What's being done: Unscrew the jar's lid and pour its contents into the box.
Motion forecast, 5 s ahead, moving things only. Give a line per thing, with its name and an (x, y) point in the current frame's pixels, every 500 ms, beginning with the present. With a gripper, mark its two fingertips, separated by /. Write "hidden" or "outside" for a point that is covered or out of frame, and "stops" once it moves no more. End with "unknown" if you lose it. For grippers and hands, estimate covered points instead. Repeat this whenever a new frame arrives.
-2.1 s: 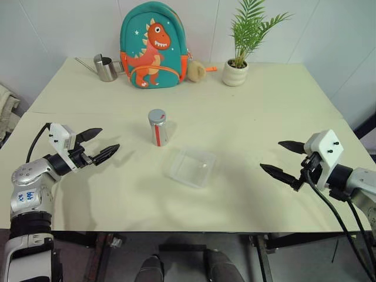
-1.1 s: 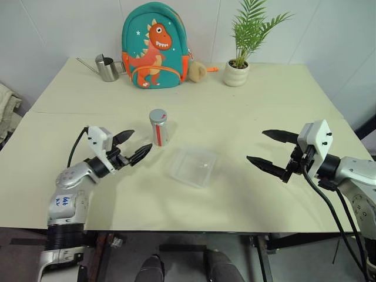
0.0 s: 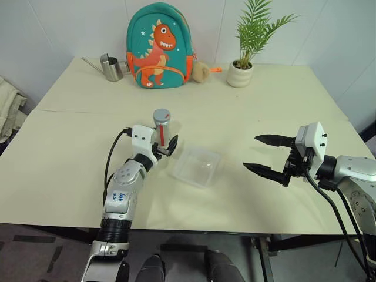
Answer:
silver jar with red stripe: (163, 130) (163, 130) (163, 130) (166, 130) (170, 133) (170, 137) (163, 135) (170, 139) (177, 138) stops
grey lid with red arrow: (162, 115) (162, 115) (162, 115) (165, 116) (168, 118) (167, 121) (159, 118) (166, 121) (176, 121) stops
left gripper: (153, 130)/(177, 135) (153, 125)/(178, 128) (154, 121)/(179, 123) (158, 121)/(177, 122) (163, 121)/(179, 126) (166, 121)/(178, 131) (160, 119)/(169, 134) (168, 120)/(174, 139) (177, 120)/(182, 140) stops
right gripper: (254, 137)/(243, 163) (255, 137)/(243, 162) (257, 136)/(244, 160) (257, 135)/(244, 160) (257, 134)/(243, 157) (255, 128)/(239, 152) (232, 108)/(212, 133) (198, 93)/(174, 117) (186, 101)/(160, 123) (187, 106)/(163, 126) (184, 108)/(165, 124)

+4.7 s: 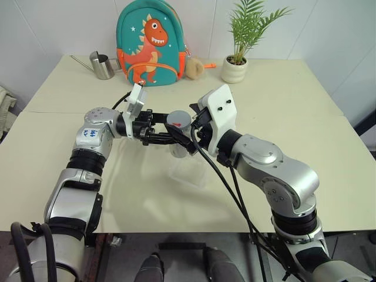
silver jar with red stripe: (179, 138) (180, 138) (183, 137) (185, 134) (185, 132) (185, 130) (183, 129) (183, 128) (182, 131) (183, 134) (183, 134)
grey lid with red arrow: (179, 120) (179, 120) (184, 120) (188, 117) (189, 114) (188, 111) (188, 108) (187, 107) (185, 111) (184, 114) (184, 114)
left gripper: (179, 119)/(182, 139) (179, 119)/(183, 139) (184, 119)/(186, 139) (187, 117)/(189, 137) (188, 114)/(190, 135) (187, 113)/(190, 133) (185, 110)/(189, 129) (185, 110)/(189, 129) (185, 117)/(191, 136) (186, 121)/(193, 140) (186, 122)/(193, 140)
right gripper: (189, 105)/(164, 124) (180, 110)/(165, 123) (185, 110)/(171, 125) (188, 108)/(174, 123) (188, 105)/(175, 121) (187, 101)/(174, 119) (185, 98)/(173, 116) (184, 96)/(173, 116) (182, 100)/(172, 121) (181, 102)/(171, 123) (179, 101)/(168, 127)

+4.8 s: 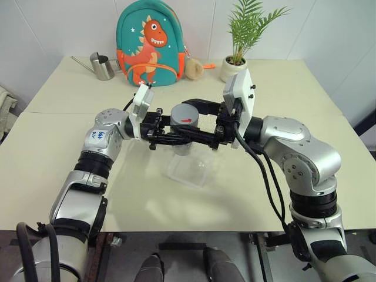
grey lid with red arrow: (184, 114) (183, 115) (182, 116) (182, 118) (183, 119) (182, 119) (179, 119) stops
left gripper: (186, 122)/(193, 140) (185, 123)/(192, 141) (184, 124)/(191, 142) (185, 126)/(192, 144) (185, 126)/(193, 144) (184, 126)/(191, 145) (181, 127)/(189, 145) stops
right gripper: (181, 102)/(170, 126) (177, 100)/(165, 128) (172, 97)/(160, 130) (163, 97)/(151, 134) (164, 96)/(151, 129) (169, 96)/(157, 129) (177, 98)/(165, 129) (179, 95)/(166, 125) (182, 93)/(167, 122) (170, 91)/(154, 118) (165, 90)/(150, 116)

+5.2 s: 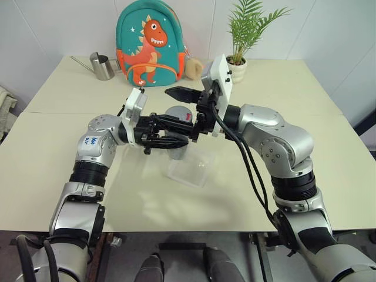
right gripper: (164, 91)/(149, 117) (178, 95)/(164, 124) (188, 99)/(174, 128) (204, 98)/(187, 125) (204, 87)/(187, 115) (176, 88)/(159, 111) (175, 93)/(159, 117) (179, 96)/(163, 121) (182, 99)/(167, 124) stops

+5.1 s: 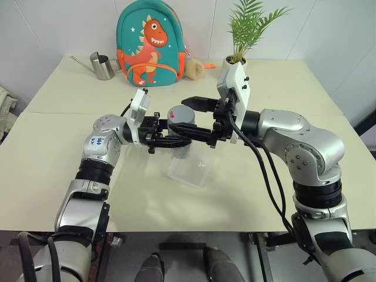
silver jar with red stripe: (181, 136) (181, 136) (180, 135) (180, 134) (178, 133) (176, 132) (176, 130) (179, 125) stops
grey lid with red arrow: (181, 116) (181, 116) (180, 116) (180, 114) (178, 113) (175, 110) (176, 109) (179, 103) stops
left gripper: (184, 125)/(192, 142) (184, 125)/(192, 141) (184, 124)/(192, 141) (183, 123)/(190, 140) (182, 122)/(189, 139) (179, 120)/(187, 137) (179, 118)/(188, 136) (183, 113)/(191, 130) (182, 114)/(190, 131) stops
right gripper: (181, 102)/(168, 125) (179, 103)/(169, 124) (178, 104)/(169, 123) (177, 102)/(168, 122) (175, 101)/(167, 121) (171, 99)/(163, 120) (172, 97)/(166, 119) (175, 90)/(168, 112) stops

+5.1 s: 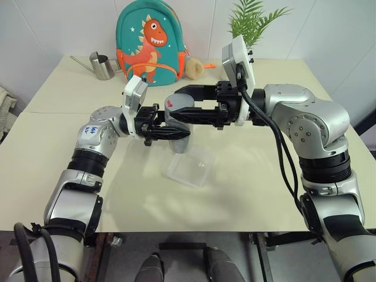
silver jar with red stripe: (179, 127) (179, 125) (178, 125) (177, 125) (177, 125) (176, 124) (173, 123) (151, 98) (151, 96) (155, 99) (166, 106)
grey lid with red arrow: (179, 105) (179, 102) (177, 102) (175, 102) (175, 102) (180, 90) (210, 38) (274, 116) (270, 164) (263, 173) (262, 174)
left gripper: (183, 116)/(191, 133) (182, 113)/(190, 130) (180, 113)/(189, 130) (179, 112)/(189, 130) (179, 112)/(190, 130) (177, 111)/(189, 128) (174, 114)/(185, 129) (153, 89)/(165, 102) (153, 86)/(166, 99) (156, 92)/(169, 104) (167, 95)/(178, 115)
right gripper: (174, 92)/(169, 113) (173, 89)/(168, 111) (172, 89)/(164, 111) (173, 89)/(162, 111) (174, 89)/(161, 110) (180, 78)/(166, 98) (212, 25)/(193, 45) (276, 110)/(260, 117) (273, 160)/(258, 162) (278, 163)/(255, 167) (267, 162)/(251, 180)

